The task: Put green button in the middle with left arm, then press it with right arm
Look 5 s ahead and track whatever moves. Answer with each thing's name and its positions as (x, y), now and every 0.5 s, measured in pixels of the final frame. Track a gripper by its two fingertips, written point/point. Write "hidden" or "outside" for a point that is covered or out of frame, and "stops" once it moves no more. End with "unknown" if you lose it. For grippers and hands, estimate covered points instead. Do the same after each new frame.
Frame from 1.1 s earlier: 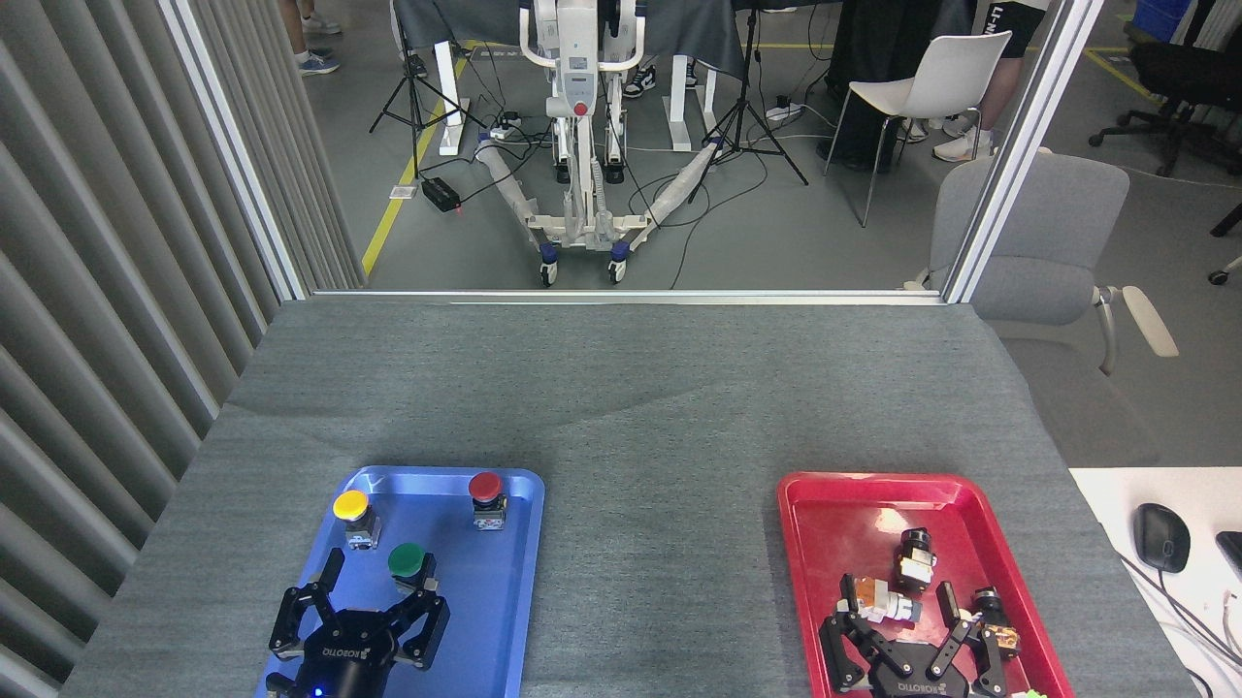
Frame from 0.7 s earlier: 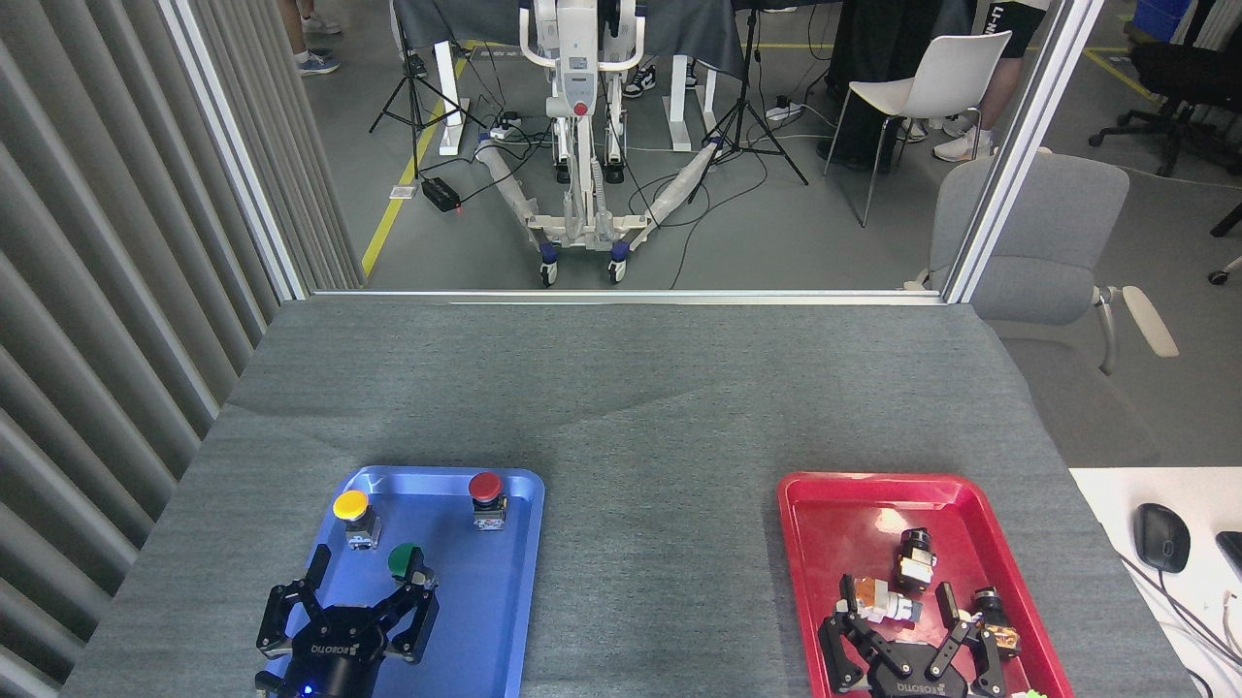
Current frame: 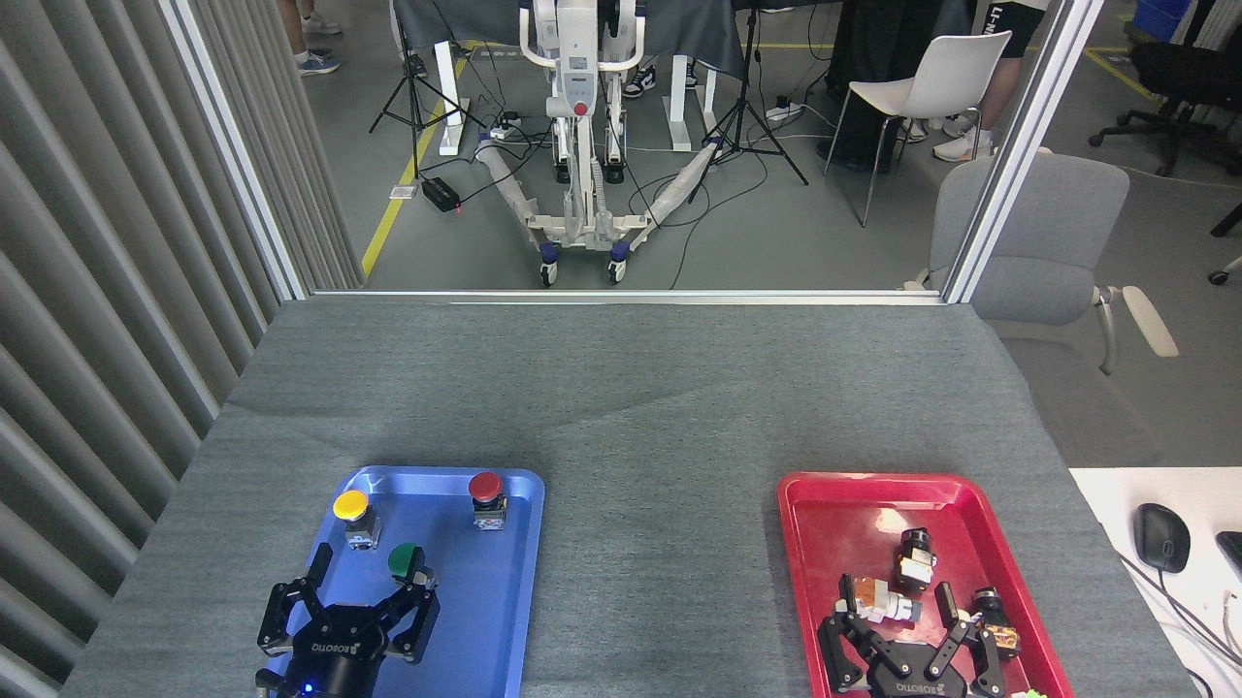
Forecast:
green push button: (411, 572) (411, 572) (411, 572) (411, 572) (411, 572) (419, 571) (460, 557) (565, 530) (659, 562) (677, 580) (671, 582)
robot's left gripper: (324, 541)/(410, 543) (325, 537)/(411, 540) (340, 535)/(424, 541) (341, 553)/(422, 565) (375, 563)/(448, 584) (402, 560)/(432, 569) (454, 557)/(454, 557) (588, 524)/(588, 524) (667, 563)/(670, 566) (647, 554)/(703, 601) (534, 516)/(607, 549)

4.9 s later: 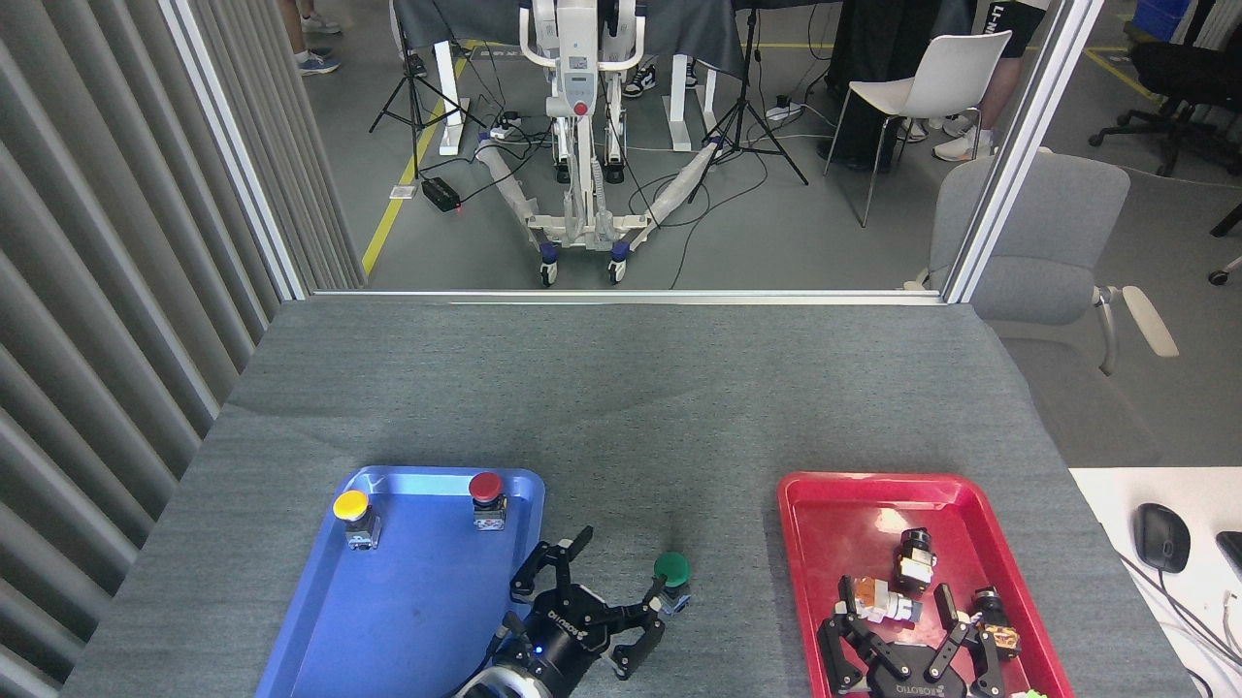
robot's left gripper: (600, 527)/(666, 570) (384, 541)/(468, 548) (377, 540)/(460, 545) (371, 543)/(454, 547) stops
robot's right gripper: (937, 588)/(849, 581) (936, 588)/(846, 582) (928, 585)/(840, 580) (916, 586)/(837, 583) (840, 578)/(839, 578) (761, 558)/(761, 558) (678, 554)/(678, 554) (677, 570)/(676, 570) (705, 538)/(696, 540) (870, 580)/(782, 582) (943, 596)/(853, 590)

